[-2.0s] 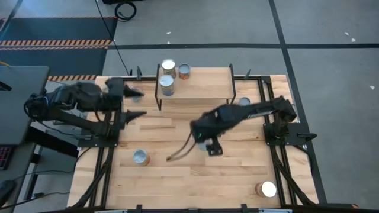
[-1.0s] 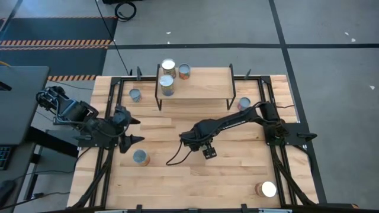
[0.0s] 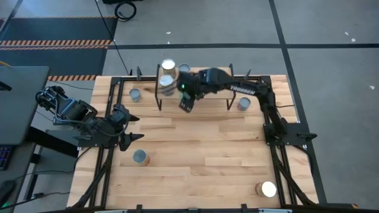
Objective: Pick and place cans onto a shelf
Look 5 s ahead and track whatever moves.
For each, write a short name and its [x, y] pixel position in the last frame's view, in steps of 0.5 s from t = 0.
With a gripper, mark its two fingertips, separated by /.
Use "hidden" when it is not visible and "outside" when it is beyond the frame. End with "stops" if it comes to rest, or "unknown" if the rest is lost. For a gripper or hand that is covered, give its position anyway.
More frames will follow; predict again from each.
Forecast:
robot's left gripper: [140, 120]/[144, 135] [140, 119]/[145, 134] [140, 119]/[145, 134] [140, 119]/[145, 134] [143, 120]/[147, 135] [143, 118]/[147, 133] [143, 98]/[150, 114] [129, 83]/[136, 98] [127, 84]/[133, 100] [125, 79]/[132, 96] [125, 79]/[132, 95]
robot's right gripper: [185, 101]/[192, 92] [183, 90]/[190, 81] [182, 91]/[190, 80] [194, 86]/[200, 74] [192, 86]/[198, 75] [190, 86]/[196, 75] [180, 77]/[187, 66] [182, 85]/[188, 75] [184, 84]/[190, 74] stops

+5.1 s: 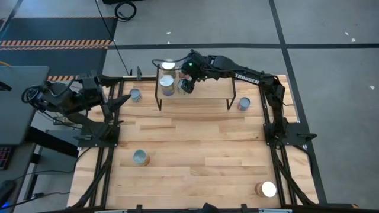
red and blue can: [244, 104] [244, 104] [244, 104] [244, 104] [244, 104] [244, 104] [245, 105] [246, 103] [236, 80] [213, 63] [203, 71]
robot's left gripper: [125, 78]/[131, 94] [118, 74]/[124, 90] [117, 74]/[124, 90] [117, 69]/[126, 84] [119, 70]/[128, 85] [120, 72]/[130, 87] [120, 72]/[130, 87] [125, 78]/[132, 95] stops
robot's right gripper: [184, 82]/[190, 72] [203, 68]/[212, 59] [239, 95]/[246, 86] [245, 96]/[257, 100] [244, 99]/[252, 108] [249, 104]/[251, 109] [249, 105]/[251, 108] [252, 104]/[252, 104] [253, 69]/[254, 69] [216, 62]/[216, 62] [208, 67]/[209, 67]

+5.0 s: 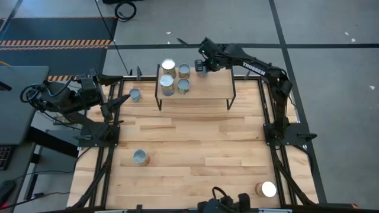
robot's left gripper: [125, 78]/[131, 95] [125, 77]/[131, 94] [123, 75]/[129, 92] [123, 76]/[130, 93] [129, 80]/[136, 96] [131, 80]/[141, 92] [124, 89]/[138, 92] [129, 86]/[137, 92] [133, 98]/[136, 104] [133, 94]/[136, 101] [134, 98]/[135, 98]
robot's right gripper: [208, 68]/[209, 68] [208, 68]/[209, 68] [208, 68]/[210, 68] [201, 67]/[204, 66] [204, 70]/[207, 69] [200, 65]/[204, 64] [216, 47]/[219, 45] [239, 59]/[242, 56] [246, 59]/[249, 56] [241, 60]/[244, 58] [234, 62]/[237, 60]

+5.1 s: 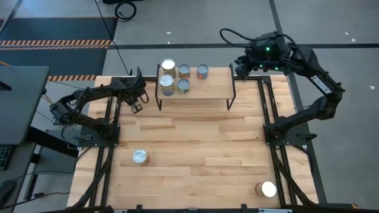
can with pale patterned label: hidden hidden hidden hidden hidden hidden hidden [193, 151] [194, 151] [195, 137] [201, 99]
robot's left gripper: [133, 100]/[133, 100] [135, 111]/[135, 111] [167, 132]/[167, 132] [189, 143]/[189, 144] [191, 150]/[190, 153] [174, 141]/[173, 151] [154, 131]/[157, 140] [156, 132]/[159, 140] [156, 132]/[159, 139] [153, 121]/[157, 128] [149, 107]/[154, 113]
robot's right gripper: [234, 62]/[237, 59] [236, 60]/[238, 57] [231, 69]/[232, 65] [233, 97]/[233, 93] [231, 127]/[231, 122] [211, 151]/[210, 142] [194, 161]/[191, 145] [189, 157]/[187, 142] [191, 158]/[190, 145] [193, 141]/[193, 129] [201, 91]/[205, 81]

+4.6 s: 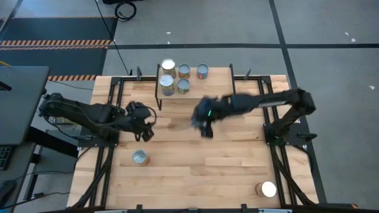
can with pale patterned label: [197, 122] [202, 93] [204, 87] stops
robot's left gripper: [152, 116]/[156, 122] [149, 106]/[154, 112] [149, 106]/[154, 112] [149, 106]/[154, 112] [149, 106]/[154, 112] [149, 106]/[154, 112] [149, 105]/[154, 111] stops
robot's right gripper: [195, 127]/[196, 115] [201, 92]/[205, 82] [199, 90]/[204, 79] [196, 86]/[201, 75] [213, 79]/[220, 69] [209, 83]/[215, 74] [195, 76]/[202, 66] [182, 82]/[188, 73] [185, 83]/[191, 73] [187, 80]/[193, 70] [183, 64]/[190, 55]

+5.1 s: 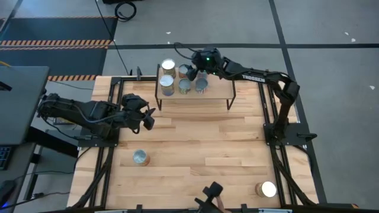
robot's right gripper: [184, 65]/[191, 57] [184, 68]/[191, 60] [187, 69]/[194, 61] [189, 67]/[196, 58] [184, 69]/[191, 60] [186, 68]/[193, 59] [186, 64]/[192, 54] [206, 122]/[206, 109] [257, 177]/[255, 163] [277, 197]/[271, 183] [279, 197]/[270, 182]

